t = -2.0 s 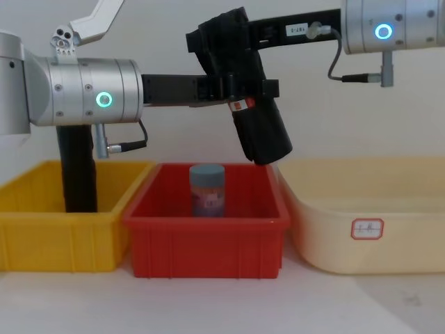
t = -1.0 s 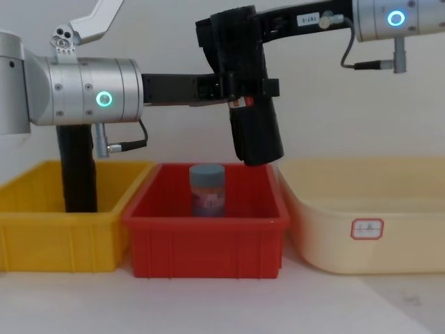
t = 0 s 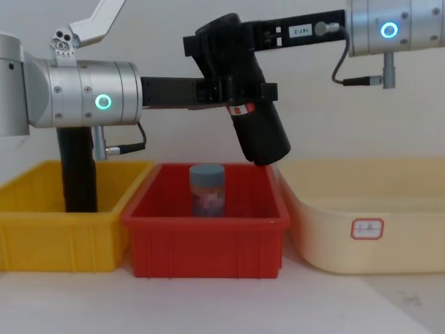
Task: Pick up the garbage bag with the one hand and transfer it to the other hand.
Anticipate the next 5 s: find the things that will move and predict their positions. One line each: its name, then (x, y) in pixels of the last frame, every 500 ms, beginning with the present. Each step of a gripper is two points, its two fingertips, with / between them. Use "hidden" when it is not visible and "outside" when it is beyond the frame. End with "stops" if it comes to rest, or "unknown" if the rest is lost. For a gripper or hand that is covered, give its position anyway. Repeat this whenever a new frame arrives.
right gripper: (186, 47)/(187, 45) (204, 65)/(202, 57) (208, 62)/(207, 50) (212, 58)/(212, 43) (216, 55)/(216, 37) (214, 51)/(215, 37) (207, 37)/(209, 32) (203, 37)/(203, 30) (211, 58)/(211, 41) (218, 64)/(220, 45) (220, 65)/(225, 48)

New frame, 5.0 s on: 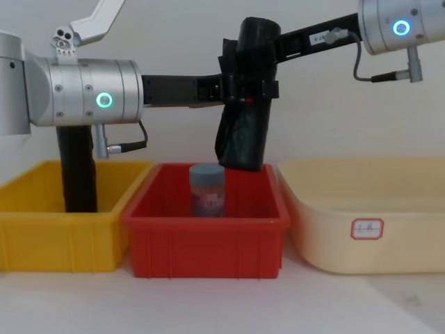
black garbage bag roll: (249, 94) (250, 95) (252, 91) (254, 88) (275, 78) (313, 73) (329, 79) (332, 84) (333, 109) (377, 182) (402, 215)
left gripper: (277, 90)/(266, 92) (277, 90)/(266, 92) (279, 86)/(268, 88) (281, 83)/(270, 85) (303, 70)/(290, 73) (343, 66)/(328, 70) (353, 73)/(339, 76) (348, 79)/(337, 81) stops
right gripper: (220, 65)/(225, 48) (222, 66)/(226, 49) (221, 65)/(226, 49) (221, 64)/(225, 48) (231, 56)/(238, 43) (265, 52)/(274, 35) (301, 58)/(307, 45) (322, 65)/(325, 60) (325, 67)/(327, 63) stops

